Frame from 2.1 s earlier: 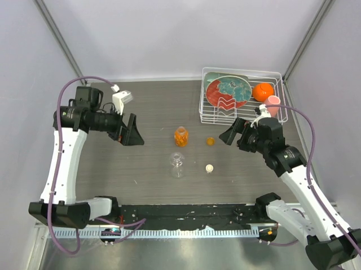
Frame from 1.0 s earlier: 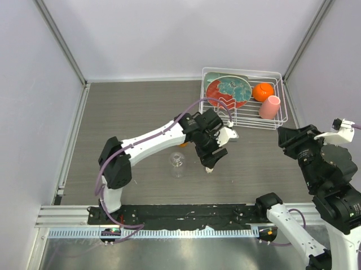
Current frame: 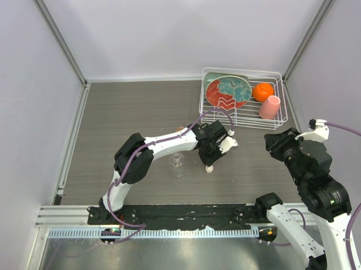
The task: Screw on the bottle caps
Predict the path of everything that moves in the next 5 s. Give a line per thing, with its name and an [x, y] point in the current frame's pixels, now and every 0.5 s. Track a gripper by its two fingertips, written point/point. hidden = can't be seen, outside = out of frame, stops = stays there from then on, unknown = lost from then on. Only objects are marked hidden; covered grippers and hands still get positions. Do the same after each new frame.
white bottle cap: [209, 168] [209, 168] [209, 167] [208, 154] [202, 123] [192, 111] [191, 114] [191, 112] [192, 112] hidden hidden
robot's left gripper: [209, 164]/[210, 166] [209, 165]/[210, 166] [210, 166]/[210, 166] [210, 150]/[210, 150] [194, 110]/[194, 110] [190, 107]/[190, 108] [188, 110]/[188, 110] [189, 109]/[190, 109] [190, 107]/[190, 107] [188, 109]/[188, 109] [184, 110]/[184, 110]
robot's right gripper: [266, 135]/[270, 137] [264, 136]/[268, 138] [261, 138]/[265, 140] [250, 134]/[258, 140] [219, 124]/[219, 137] [201, 104]/[196, 117] [196, 97]/[189, 110] [190, 96]/[183, 109] [189, 97]/[183, 107] [189, 100]/[185, 107] [185, 101]/[182, 109]

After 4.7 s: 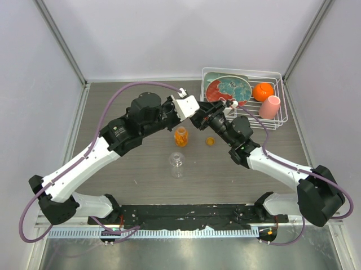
white bottle cap: hidden hidden hidden [201, 113] [214, 114] [221, 118] [223, 119] [227, 121] [229, 122] [243, 119] [246, 120]
clear plastic bottle: [177, 165] [177, 165] [177, 165] [177, 165] [177, 165] [177, 165] [177, 165] [178, 166] [184, 165] [177, 170] [174, 175]
robot's left gripper: [186, 110]/[186, 110] [184, 110]/[184, 110] [183, 116]/[184, 116] [173, 108]/[186, 129] [157, 156]/[166, 172] [162, 148]/[173, 164] [171, 146]/[179, 160] [177, 153]/[180, 158] [188, 157]/[190, 162] [193, 165]/[194, 171] [193, 173]/[194, 178]
robot's right gripper: [188, 101]/[184, 107] [185, 102]/[183, 110] [189, 101]/[189, 106] [198, 104]/[201, 109] [217, 107]/[222, 111] [219, 108]/[224, 112] [221, 110]/[226, 113] [226, 111]/[231, 113] [228, 112]/[233, 115] [243, 106]/[248, 109] [245, 109]/[251, 112]

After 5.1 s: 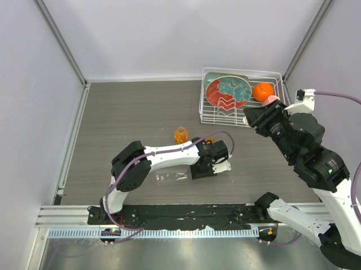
white bottle cap: [246, 120] [248, 122] [248, 123] [249, 124] [248, 124] [247, 125] [238, 116] [227, 104] [211, 102] [195, 111] [187, 122]
clear plastic bottle: [173, 177] [173, 177] [174, 172] [175, 167] [176, 166] [177, 167] [181, 147] [178, 140] [172, 148] [179, 142] [183, 144]
robot's left gripper: [194, 174]/[195, 179] [191, 167]/[195, 187] [179, 157]/[182, 178] [164, 156]/[168, 175] [159, 162]/[162, 180] [162, 162]/[165, 179] [163, 164]/[164, 178] [161, 134]/[167, 151] [177, 149]/[184, 163] [188, 144]/[194, 157] [189, 146]/[193, 161]
robot's right gripper: [245, 109]/[251, 113] [247, 111]/[253, 114] [247, 112]/[253, 115] [247, 113]/[253, 116] [247, 113]/[253, 116] [244, 114]/[250, 117] [241, 114]/[247, 117] [221, 94]/[228, 95] [208, 93]/[215, 91] [183, 102]/[189, 99] [177, 118]/[182, 113]

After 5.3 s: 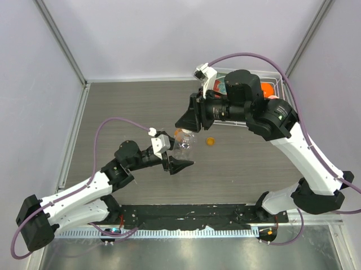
white bottle cap: [187, 129] [185, 134] [183, 133] [181, 130] [178, 127] [174, 123] [170, 118] [172, 124] [175, 132] [176, 133] [174, 126]
clear plastic bottle: [184, 146] [183, 148] [181, 147] [179, 144] [177, 141] [174, 138] [171, 135] [172, 141] [174, 150] [175, 151] [174, 145]
robot's left gripper: [188, 146]/[193, 161] [188, 146]/[192, 162] [186, 145]/[191, 160] [184, 145]/[190, 159] [183, 143]/[189, 157] [182, 141]/[188, 155] [179, 137]/[186, 151] [180, 138]/[186, 153] [186, 153]/[186, 170] [186, 152]/[186, 169] [184, 149]/[186, 166]
robot's right gripper: [177, 124]/[182, 120] [177, 129]/[182, 124] [174, 128]/[179, 124] [174, 126]/[179, 122] [171, 123]/[177, 119] [169, 128]/[177, 123] [171, 133]/[186, 122] [179, 140]/[190, 118] [171, 148]/[176, 123] [169, 145]/[172, 130] [168, 136]/[170, 128]

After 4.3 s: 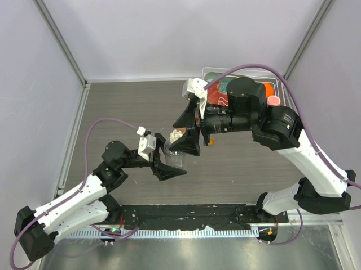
white bottle cap: [176, 136] [175, 129] [174, 123] [175, 115] hidden hidden hidden [173, 132] [175, 142] stops
clear plastic bottle: [175, 154] [174, 147] [173, 141] [173, 132] [172, 127] [172, 132] [172, 138] [172, 148] [173, 159] stops
robot's left gripper: [186, 153]/[186, 170] [185, 152]/[186, 169] [182, 143]/[186, 158] [175, 132]/[184, 145] [168, 129]/[179, 139] [167, 126]/[178, 136] [168, 125]/[179, 136] [183, 149]/[184, 165] [185, 162]/[181, 178] stops
robot's right gripper: [170, 147]/[173, 127] [168, 138]/[170, 131] [169, 128]/[172, 121] [170, 117]/[176, 113] [171, 113]/[178, 110] [166, 117]/[177, 114] [166, 125]/[182, 116] [179, 149]/[186, 126] [174, 154]/[177, 131] [171, 153]/[173, 136] [171, 150]/[172, 139]

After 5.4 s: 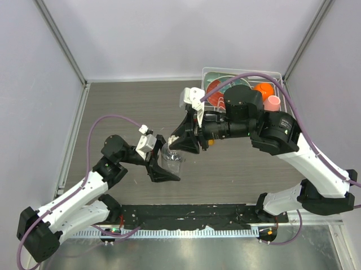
white bottle cap: [174, 141] hidden hidden hidden hidden [172, 134] [172, 146] [172, 152] [172, 151] [172, 148] hidden
clear plastic bottle: [172, 159] [169, 148] [166, 136] [164, 129] [167, 138] [170, 150] [168, 163] [166, 170] [167, 169] [168, 164] [169, 148]
robot's left gripper: [184, 160]/[180, 177] [180, 141]/[184, 156] [172, 132]/[180, 145] [164, 132]/[174, 142] [170, 135]/[178, 148] [181, 156]/[180, 172] [180, 173]/[171, 188] [179, 174]/[170, 189] [179, 173]/[170, 189] [181, 167]/[173, 183] [178, 144]/[181, 160]
robot's right gripper: [170, 146]/[171, 137] [169, 128]/[173, 121] [166, 118]/[173, 114] [162, 116]/[169, 113] [152, 123]/[171, 114] [179, 148]/[190, 124] [172, 162]/[173, 135] [167, 164]/[167, 143] [167, 157]/[167, 146] [168, 152]/[169, 143] [168, 134]/[172, 127]

